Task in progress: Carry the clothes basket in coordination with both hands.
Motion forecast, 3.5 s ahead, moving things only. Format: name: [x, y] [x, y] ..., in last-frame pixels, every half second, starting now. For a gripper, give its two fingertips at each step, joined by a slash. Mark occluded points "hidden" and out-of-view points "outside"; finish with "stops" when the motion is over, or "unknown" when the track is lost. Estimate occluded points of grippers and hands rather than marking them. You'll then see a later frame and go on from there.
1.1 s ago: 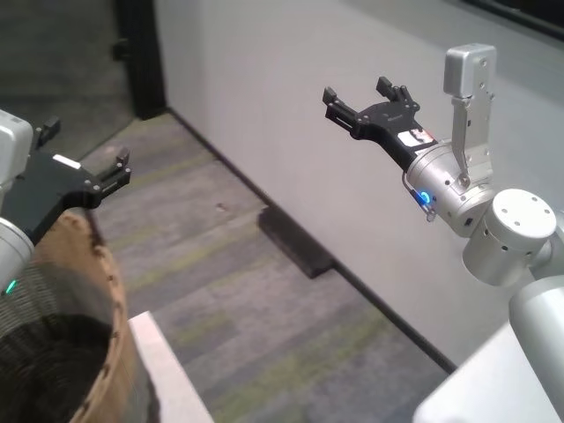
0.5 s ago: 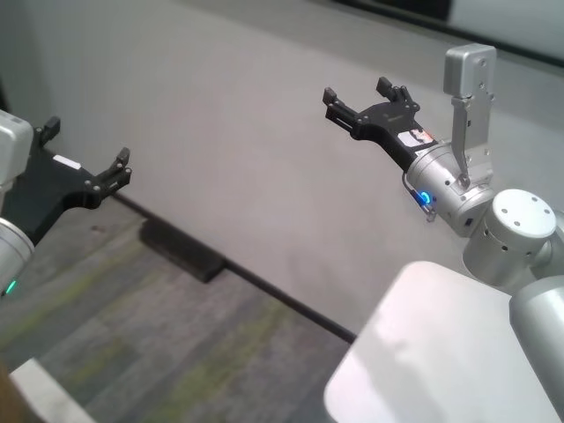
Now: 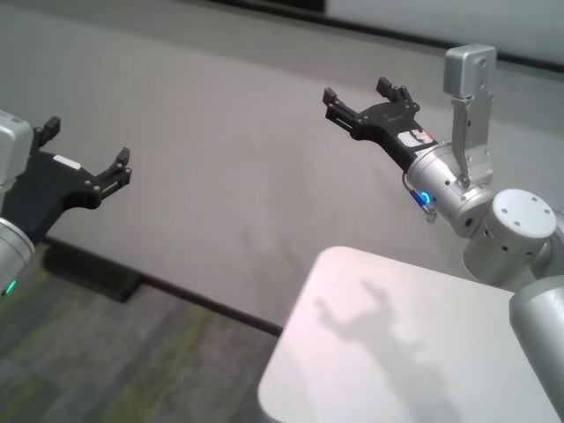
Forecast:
robot's left gripper: [56, 107]/[123, 137] [56, 107]/[123, 137] [57, 107]/[123, 137] [57, 107]/[123, 137] [57, 107]/[123, 137] [68, 122]/[131, 151] [85, 180]/[139, 206] [73, 219]/[124, 244]
robot's right gripper: [325, 93]/[373, 84] [325, 93]/[373, 84] [325, 93]/[373, 84] [325, 93]/[373, 84] [325, 93]/[373, 84] [342, 113]/[390, 101] [390, 181]/[439, 163] [422, 239]/[470, 214]

